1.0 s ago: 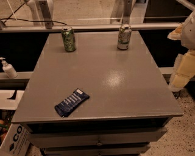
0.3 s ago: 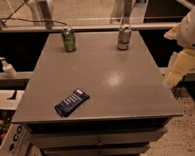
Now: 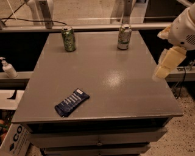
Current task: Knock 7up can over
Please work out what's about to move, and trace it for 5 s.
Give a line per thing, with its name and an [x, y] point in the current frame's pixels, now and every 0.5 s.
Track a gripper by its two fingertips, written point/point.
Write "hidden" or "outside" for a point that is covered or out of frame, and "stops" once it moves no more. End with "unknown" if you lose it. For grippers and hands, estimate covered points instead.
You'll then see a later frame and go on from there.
silver 7up can: [124, 37] [124, 37] [124, 37] [124, 37] [124, 37] [124, 37] [124, 37] [124, 37] [124, 37] [120, 39] [111, 45]
robot gripper: [156, 79]/[158, 35] [147, 70]/[154, 35] [142, 64]/[151, 35] [140, 60]/[150, 35] [137, 56]/[148, 35] [133, 54]/[144, 34] [129, 52]/[139, 33] [126, 51]/[135, 32] [123, 49]/[130, 31] [120, 48]/[124, 30] [119, 47]/[119, 28]

